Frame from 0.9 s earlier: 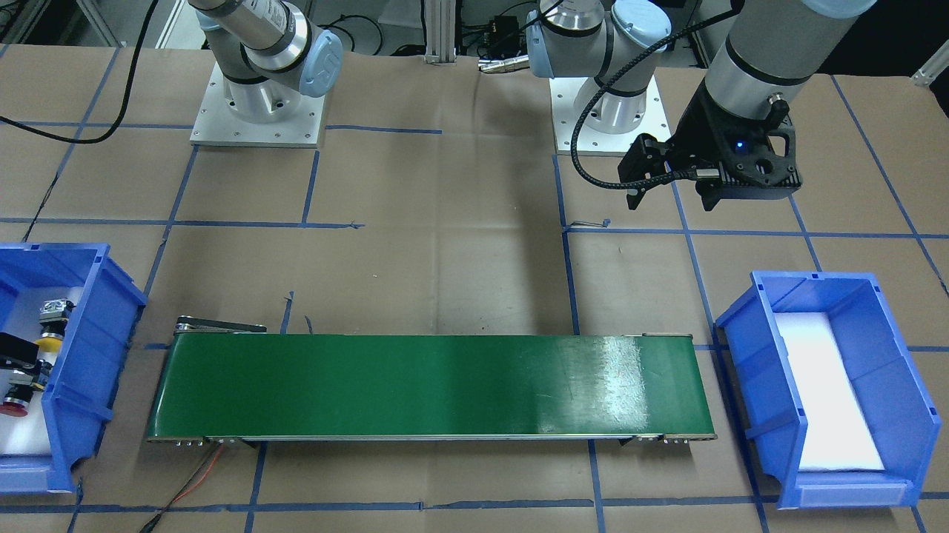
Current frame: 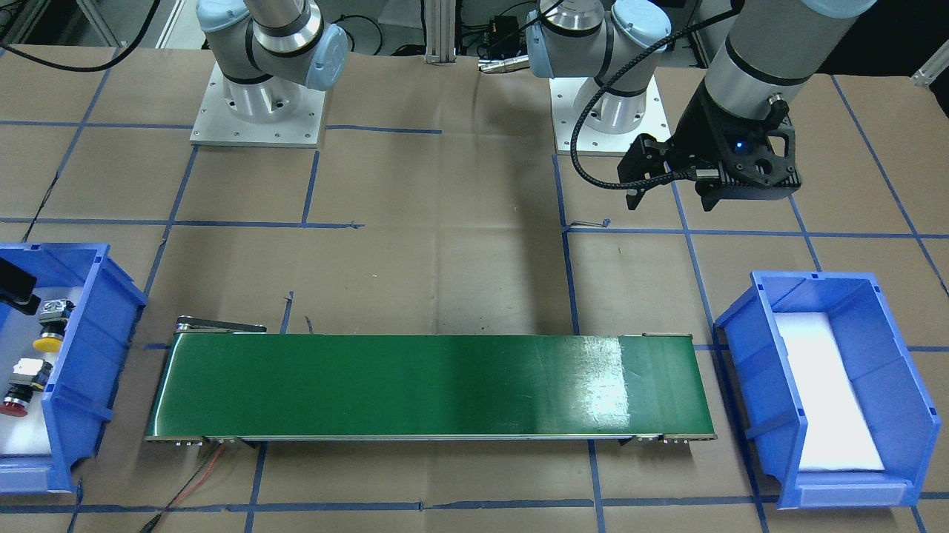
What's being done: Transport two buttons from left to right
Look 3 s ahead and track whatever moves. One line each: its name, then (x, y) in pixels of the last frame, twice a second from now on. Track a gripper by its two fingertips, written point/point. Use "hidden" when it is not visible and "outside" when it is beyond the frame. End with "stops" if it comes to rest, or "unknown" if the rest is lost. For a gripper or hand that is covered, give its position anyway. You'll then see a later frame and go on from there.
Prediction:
robot's right gripper: (83, 295)/(2, 290) (276, 259)/(195, 260) (287, 227)/(206, 227) (299, 214)/(225, 214) stops

